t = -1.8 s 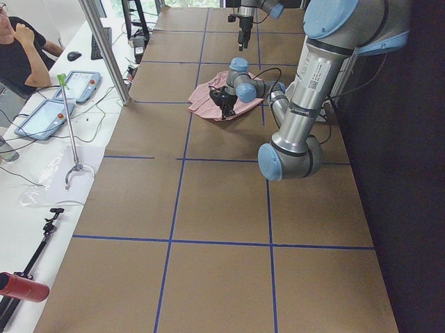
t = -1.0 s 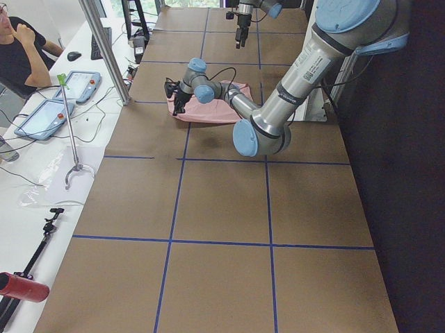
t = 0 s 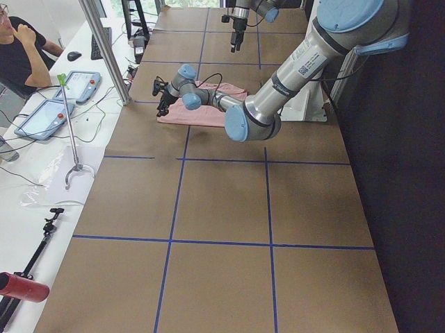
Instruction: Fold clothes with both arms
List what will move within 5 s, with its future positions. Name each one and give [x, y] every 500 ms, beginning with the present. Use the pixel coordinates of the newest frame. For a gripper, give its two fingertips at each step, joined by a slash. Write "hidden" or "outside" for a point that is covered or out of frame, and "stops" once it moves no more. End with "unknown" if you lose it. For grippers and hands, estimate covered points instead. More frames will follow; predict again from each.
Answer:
robot's left gripper: [159, 117]/[159, 111] [175, 123]/[173, 110] [217, 118]/[209, 106] [244, 125]/[233, 114] [249, 127]/[239, 118] [253, 128]/[243, 119] [251, 128]/[241, 120] [251, 129]/[243, 122] [247, 125]/[247, 125] [245, 119]/[245, 118] [243, 117]/[243, 117]
robot's right gripper: [232, 53]/[237, 51] [229, 54]/[233, 52] [228, 54]/[233, 52] [228, 55]/[233, 53] [228, 55]/[232, 52] [228, 54]/[232, 52] [228, 54]/[232, 52] [227, 54]/[232, 52] [227, 54]/[232, 52] [229, 58]/[234, 55] [234, 70]/[240, 65]

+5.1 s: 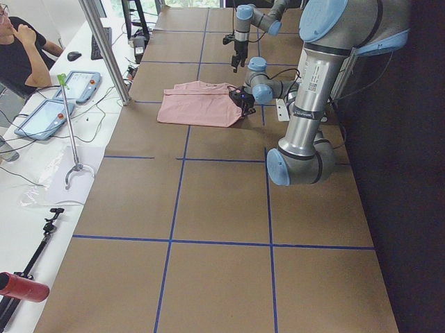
pink shirt: [202, 105] [202, 105] [202, 105] [202, 105] [202, 105] [202, 105] [202, 104] [205, 104] [209, 105] [214, 106] [219, 107]
robot's left gripper: [243, 117]/[243, 116] [242, 117]/[241, 116] [242, 117]/[241, 116] [242, 116]/[241, 115] [242, 116]/[241, 116] [242, 117]/[242, 117] [242, 118]/[242, 118] [242, 118]/[242, 118] [247, 115]/[247, 114] [266, 107]/[265, 107] [272, 103]/[272, 103]
robot's right gripper: [235, 73]/[241, 67] [239, 85]/[246, 79] [240, 91]/[246, 84] [239, 93]/[246, 86] [239, 93]/[246, 86] [240, 93]/[244, 89] [242, 92]/[243, 91] [242, 91]/[242, 91] [242, 87]/[242, 87] [252, 79]/[252, 79] [256, 78]/[256, 78]

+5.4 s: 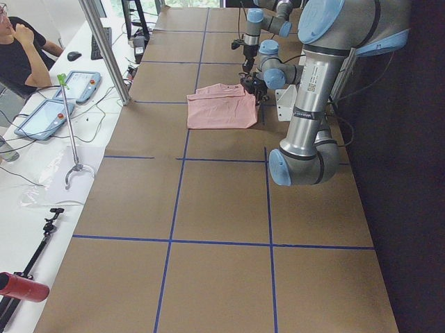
pink shirt: [222, 108] [218, 108] [214, 108] [209, 108] stops
robot's left gripper: [258, 105]/[257, 105] [239, 107]/[239, 107] [229, 108]/[229, 108] [197, 110]/[197, 110] [181, 121]/[175, 110] [177, 120]/[170, 105] [161, 130]/[160, 113] [141, 166]/[150, 149] [148, 201]/[164, 183] [167, 225]/[179, 204] [174, 239]/[185, 216]
robot's right gripper: [246, 79]/[246, 79] [235, 80]/[235, 80] [223, 81]/[223, 81] [200, 83]/[200, 83] [179, 84]/[185, 81] [169, 69]/[178, 65] [175, 35]/[180, 29] [198, 11]/[199, 5] [213, 1]/outside outside [218, 1]/outside

